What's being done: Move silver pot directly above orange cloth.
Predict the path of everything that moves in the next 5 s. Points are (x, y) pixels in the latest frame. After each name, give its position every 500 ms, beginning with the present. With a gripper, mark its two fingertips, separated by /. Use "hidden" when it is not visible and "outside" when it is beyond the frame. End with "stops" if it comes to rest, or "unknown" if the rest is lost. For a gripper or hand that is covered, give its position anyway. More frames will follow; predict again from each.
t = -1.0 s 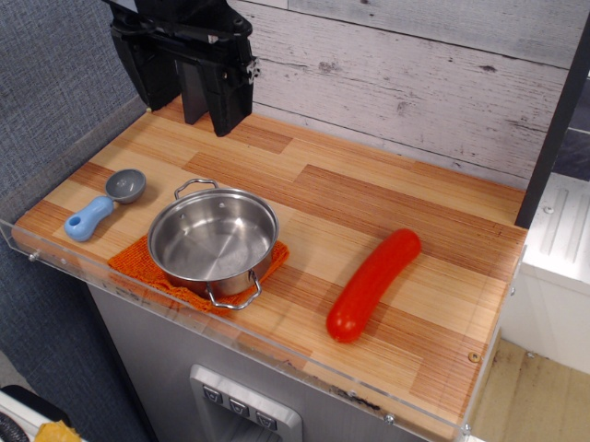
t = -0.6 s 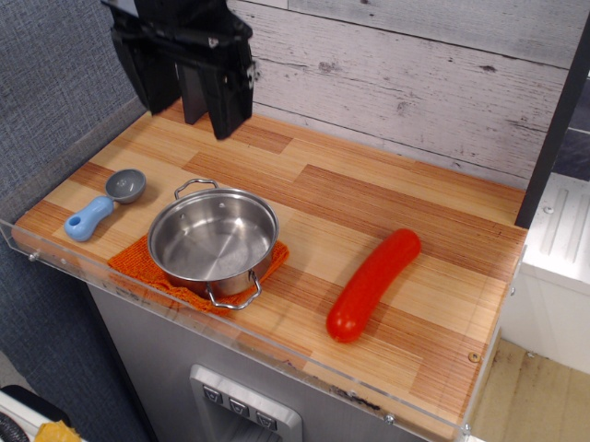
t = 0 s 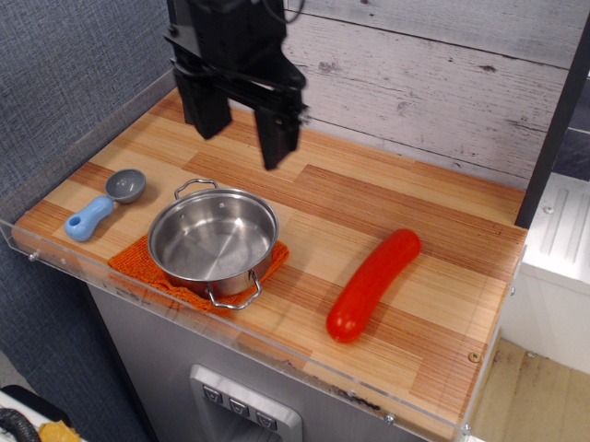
silver pot: (214, 243) (214, 243) (214, 243) (214, 243) (214, 243) (201, 220) (206, 180) (238, 158) (255, 146) (255, 151) (255, 156)
black robot gripper: (208, 137)/(272, 168) (219, 190)/(283, 220) (211, 250)/(273, 277) (228, 268)/(279, 295) (244, 273)/(264, 285) (234, 223)/(249, 231) (230, 177)/(244, 184) (265, 160)/(279, 167) (287, 156)/(300, 163) (279, 123)/(315, 135) (271, 90)/(330, 108)

